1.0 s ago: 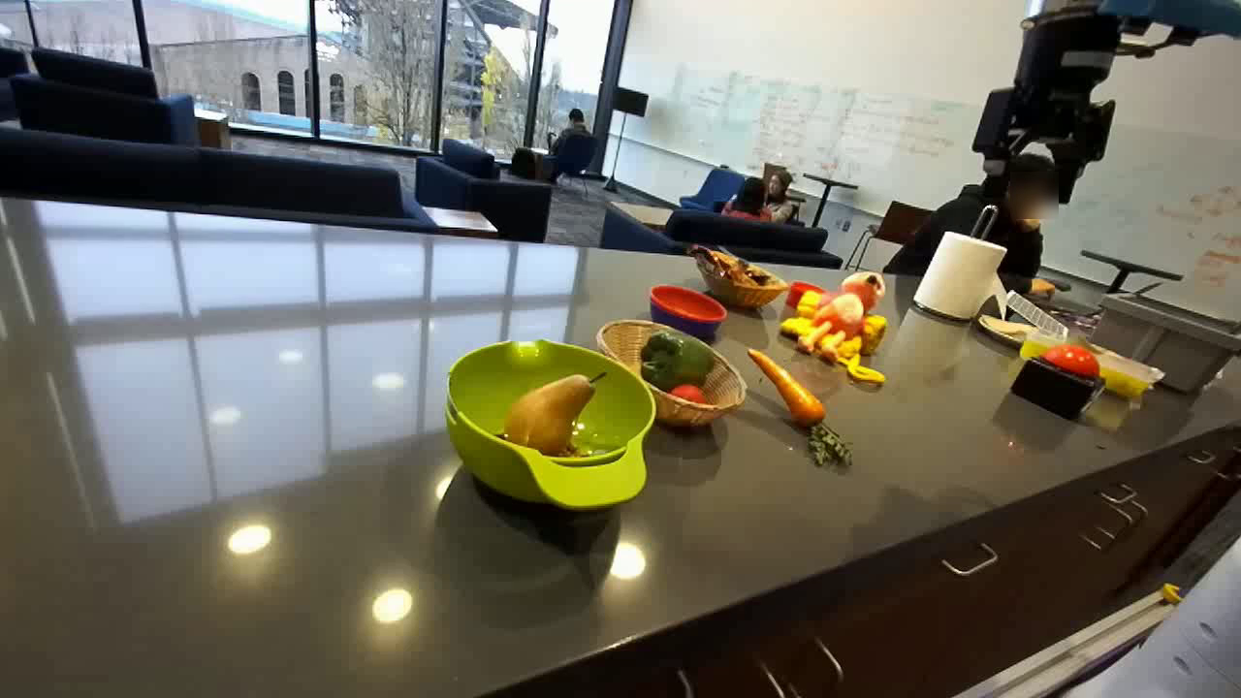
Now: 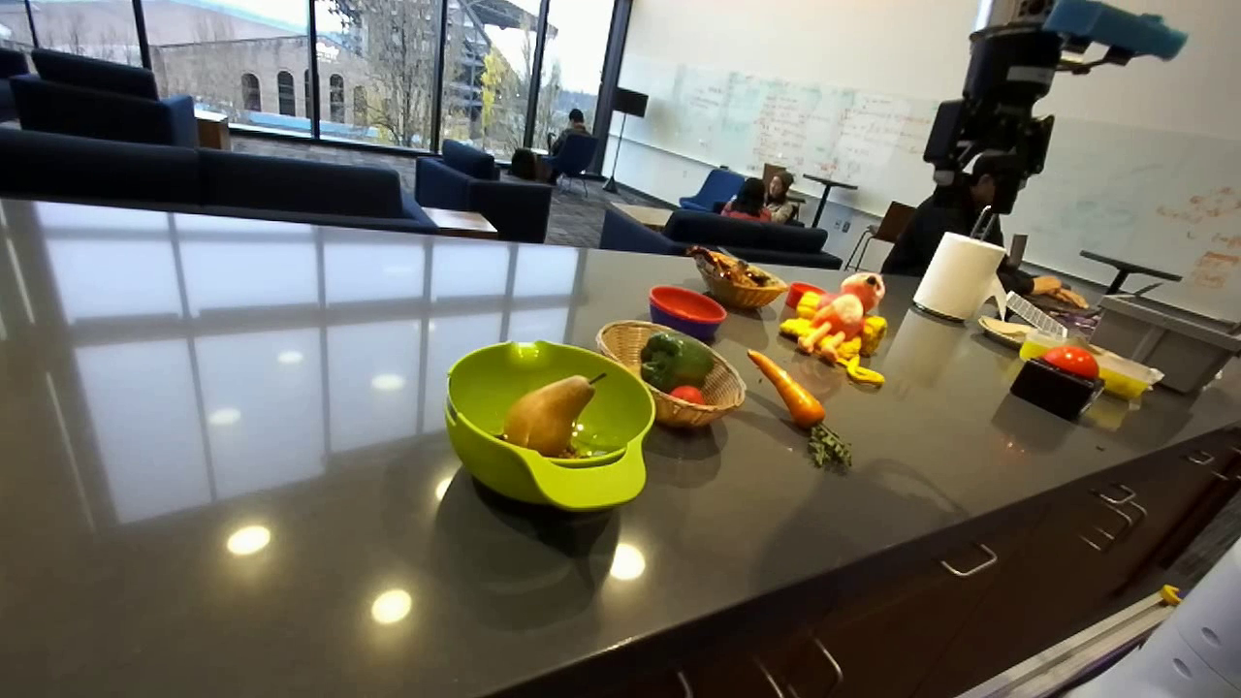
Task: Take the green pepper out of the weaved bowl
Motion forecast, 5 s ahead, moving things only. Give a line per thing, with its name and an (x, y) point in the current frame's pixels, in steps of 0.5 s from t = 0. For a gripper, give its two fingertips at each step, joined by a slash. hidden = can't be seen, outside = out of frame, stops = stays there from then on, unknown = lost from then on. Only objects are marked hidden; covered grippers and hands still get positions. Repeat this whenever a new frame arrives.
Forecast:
gripper: (997, 215)/(944, 211) (866, 233)/(820, 228) (770, 253)/(715, 248) (692, 278)/(621, 268) (704, 290)/(640, 278) (720, 304)/(653, 296) (726, 317)/(654, 310) (709, 333)/(641, 321) (708, 348)/(641, 336) (710, 356)/(644, 344) (710, 362)/(646, 352)

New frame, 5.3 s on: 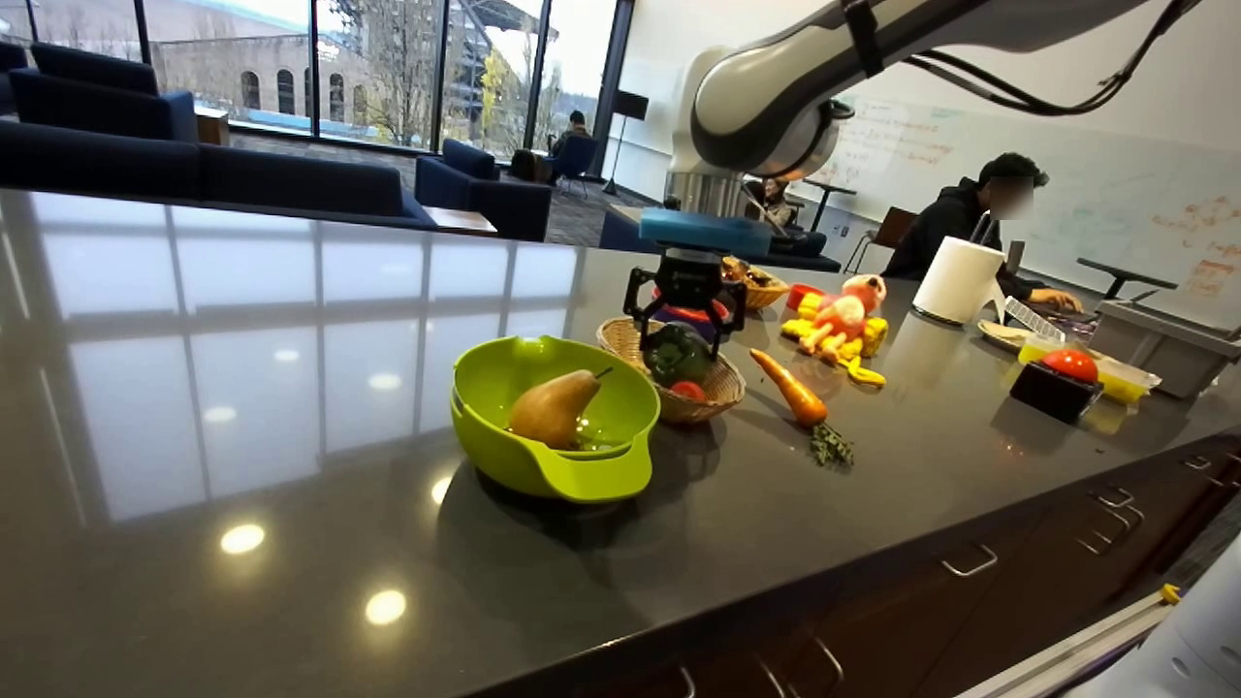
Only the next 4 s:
green pepper: (677, 355) (688, 318) (716, 283) (781, 283) (826, 311) (821, 337) (815, 364) (805, 369) (797, 372)
gripper: (710, 360)/(647, 350) (717, 331)/(653, 325) (746, 284)/(681, 278) (819, 285)/(764, 282) (861, 316)/(814, 314) (851, 336)/(809, 335) (847, 370)/(806, 372) (840, 354)/(797, 356) (874, 312)/(828, 310)

